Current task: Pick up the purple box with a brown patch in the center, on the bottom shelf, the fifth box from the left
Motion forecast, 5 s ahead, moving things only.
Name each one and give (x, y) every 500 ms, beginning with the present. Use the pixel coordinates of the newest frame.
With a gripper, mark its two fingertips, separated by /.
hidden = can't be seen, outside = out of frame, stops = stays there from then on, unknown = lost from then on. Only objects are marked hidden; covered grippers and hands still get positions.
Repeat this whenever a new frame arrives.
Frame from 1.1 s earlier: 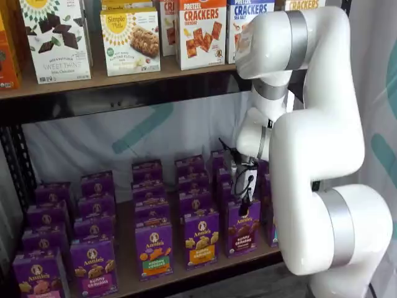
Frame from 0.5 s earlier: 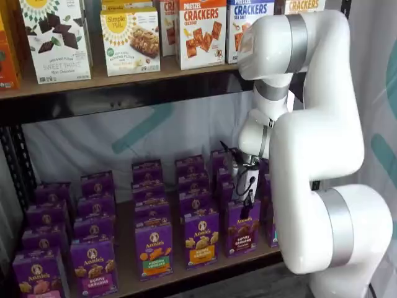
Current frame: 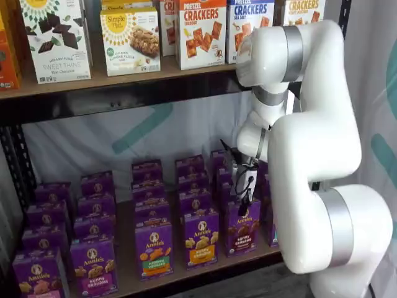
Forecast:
purple chocolate Bunny Grahams box: (243, 228) (243, 228) (243, 228) (243, 228) (243, 228) (243, 229) (243, 229) (245, 231) (247, 232) (248, 236) (250, 240)
robot gripper: (241, 215)/(245, 208) (242, 221)/(245, 213) (243, 227)/(246, 217) (242, 227)/(246, 217) (241, 225)/(245, 217) (240, 225)/(244, 216) (240, 224)/(245, 216) (241, 225)/(246, 217) (242, 225)/(247, 218) (244, 227)/(249, 220) (246, 230)/(251, 223)

